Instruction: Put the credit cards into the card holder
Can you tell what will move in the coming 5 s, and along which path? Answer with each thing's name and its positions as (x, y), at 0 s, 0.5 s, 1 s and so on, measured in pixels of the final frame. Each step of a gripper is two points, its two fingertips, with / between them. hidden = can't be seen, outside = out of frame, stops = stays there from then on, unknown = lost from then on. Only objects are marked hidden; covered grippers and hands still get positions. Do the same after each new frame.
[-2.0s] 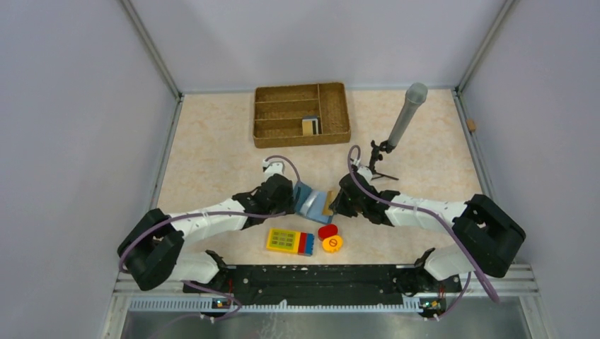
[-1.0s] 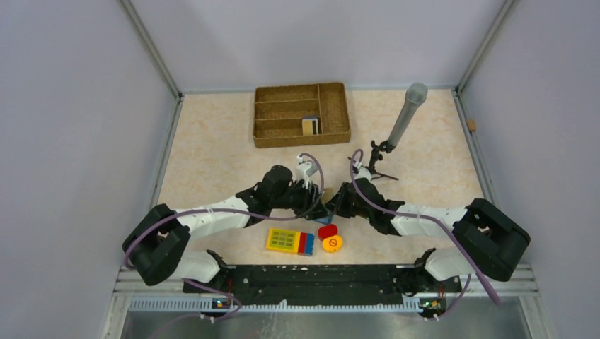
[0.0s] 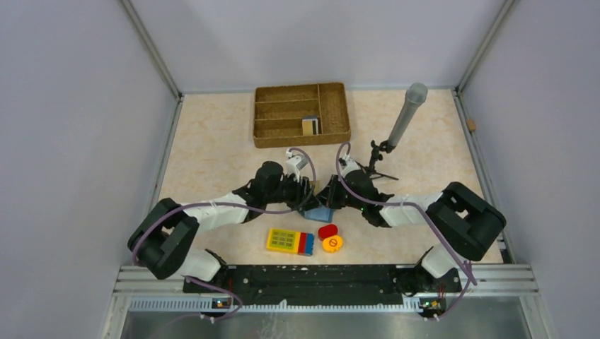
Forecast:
blue card holder: (316, 206) (311, 205) (308, 204) (310, 205) (311, 205) (311, 204) (308, 203) (302, 204) (299, 204) stops
gold credit card: (317, 192) (317, 194) (317, 195) (317, 192) (317, 189) hidden hidden hidden hidden hidden (294, 183)
robot's left gripper: (315, 201)/(322, 204) (311, 200)/(318, 203) (296, 194)/(305, 197) (305, 186)/(314, 189) (314, 197)/(321, 201) (306, 197)/(313, 200) (305, 199)/(311, 202) (291, 201)/(299, 203) (300, 197)/(308, 200) (293, 198)/(301, 201) (287, 195)/(294, 198)
robot's right gripper: (314, 197)/(314, 197) (314, 198)/(314, 198) (319, 198)/(319, 198) (322, 199)/(322, 199) (312, 192)/(312, 192) (305, 189)/(305, 189) (304, 188)/(304, 188) (303, 188)/(303, 188) (298, 186)/(298, 186) stops

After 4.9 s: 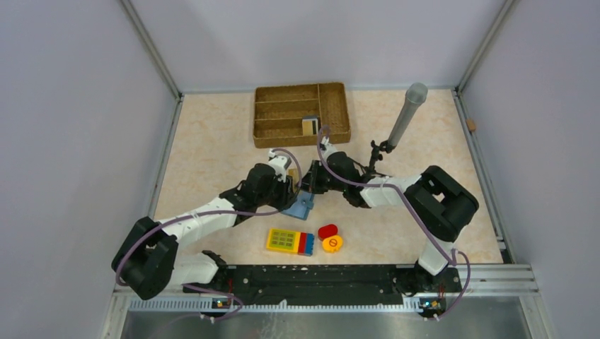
gold credit card: (293, 181) (297, 189) (300, 196) (299, 196) (297, 195) (296, 194) (295, 193) (298, 194) (302, 195) (317, 191) (342, 191)
robot's left gripper: (288, 196)/(296, 198) (283, 193)/(291, 195) (286, 195)/(292, 195) (290, 195)/(296, 195) (295, 194)/(295, 194) (296, 194)/(296, 194) (293, 192)/(293, 192) (296, 192)/(296, 192) (299, 194)/(299, 194) (291, 183)/(305, 188) (284, 198)/(307, 211)
robot's right gripper: (296, 185)/(296, 185) (303, 198)/(303, 198) (302, 202)/(302, 202) (297, 198)/(297, 198) (298, 198)/(298, 198) (297, 201)/(305, 201) (301, 200)/(312, 199) (304, 197)/(313, 196) (302, 191)/(303, 191) (320, 189)/(320, 189) (347, 188)/(347, 188)

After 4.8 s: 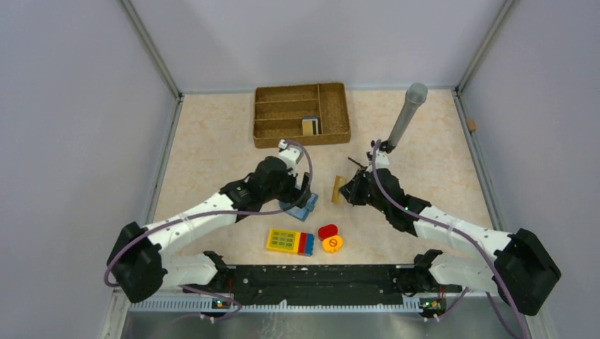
blue card holder: (299, 203) hidden hidden (303, 205) (307, 196) (310, 190) (307, 199) stops
gold credit card: (338, 189) (349, 195) (349, 196) (348, 197) (332, 190) (318, 186) (330, 197) (328, 200) (323, 200) (321, 203) (314, 197)
robot's left gripper: (287, 184)/(310, 195) (280, 195)/(303, 209) (280, 194)/(296, 206) (286, 201)/(286, 201) (293, 182)/(293, 182) (295, 189)/(295, 189) (294, 198)/(294, 198) (290, 205)/(290, 205) stops
robot's right gripper: (341, 188)/(341, 188) (351, 193)/(351, 193) (352, 195)/(352, 195) (351, 195)/(351, 195) (338, 184)/(338, 184) (313, 180)/(313, 180) (331, 193)/(331, 193) (332, 199)/(332, 199) (324, 197)/(324, 197) (323, 201)/(323, 201) (316, 196)/(316, 196)

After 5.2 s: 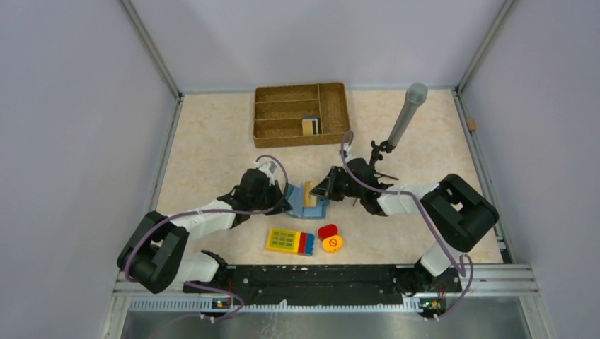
blue card holder: (306, 201) (306, 202) (304, 204) (301, 206) (299, 207) (297, 207) stops
gold credit card: (310, 194) hidden (307, 196) (300, 197) (294, 198) (298, 199) (301, 201) (302, 204) (299, 207) (295, 208) (291, 207)
robot's left gripper: (291, 208)/(291, 208) (286, 207)/(294, 205) (282, 205)/(299, 203) (283, 205)/(299, 203) (286, 205)/(295, 204) (283, 209)/(285, 209) (273, 212)/(280, 210) stops
robot's right gripper: (311, 191)/(311, 191) (309, 195)/(309, 195) (306, 194)/(306, 194) (300, 194)/(300, 194) (295, 196)/(295, 196) (300, 197)/(300, 197) (306, 200)/(306, 200) (303, 200)/(303, 200) (300, 205)/(300, 205) (297, 206)/(297, 206) (292, 205)/(292, 205)

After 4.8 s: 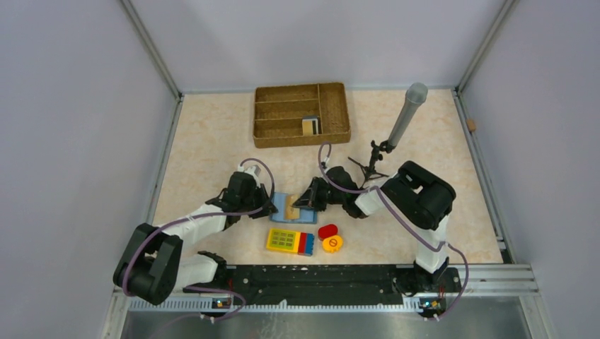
robot's left gripper: (275, 211)/(277, 210) (275, 211)/(278, 210) (278, 210)/(279, 210) (278, 211)/(279, 210) (278, 211)/(283, 209) (279, 212)/(284, 210) (272, 211)/(288, 205) (259, 204)/(280, 197) (231, 162)/(255, 156) (221, 173)/(248, 169) (221, 171)/(248, 167)
robot's right gripper: (294, 205)/(294, 205) (291, 205)/(291, 205) (291, 201)/(297, 202) (297, 201)/(304, 201) (291, 206)/(296, 206) (287, 206)/(291, 206) (290, 197)/(300, 198) (298, 170)/(319, 164) (302, 138)/(323, 135) (303, 129)/(322, 119) (307, 125)/(320, 112)

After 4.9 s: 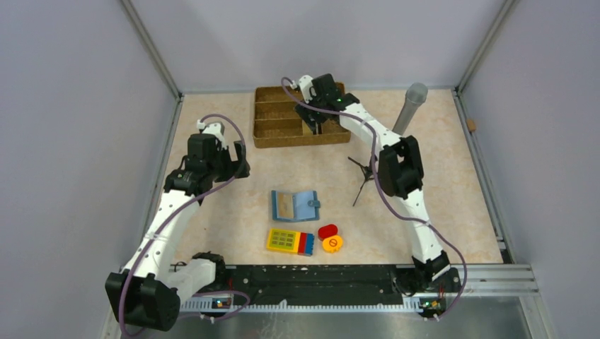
gold card with black stripe: (308, 127) (308, 127) (308, 126) (306, 124) (302, 124) (300, 125) (297, 134) (293, 156) (290, 179) (288, 189) (287, 199)
robot's left gripper: (221, 171)/(248, 167) (223, 171)/(249, 167) (223, 170)/(249, 167) (224, 171)/(250, 167) (225, 171)/(251, 168) (232, 168)/(257, 167) (263, 168)/(279, 173) (283, 177)/(290, 184) (293, 187)/(293, 187) (292, 194)/(292, 194) (292, 206)/(292, 206)
robot's right gripper: (307, 125)/(321, 111) (310, 128)/(319, 116) (311, 120)/(314, 115) (310, 119)/(310, 119) (304, 118)/(304, 118) (301, 103)/(301, 103) (305, 134)/(305, 134) (298, 168)/(298, 168) (297, 169)/(297, 169) (307, 188)/(320, 184) (306, 207)/(320, 201)

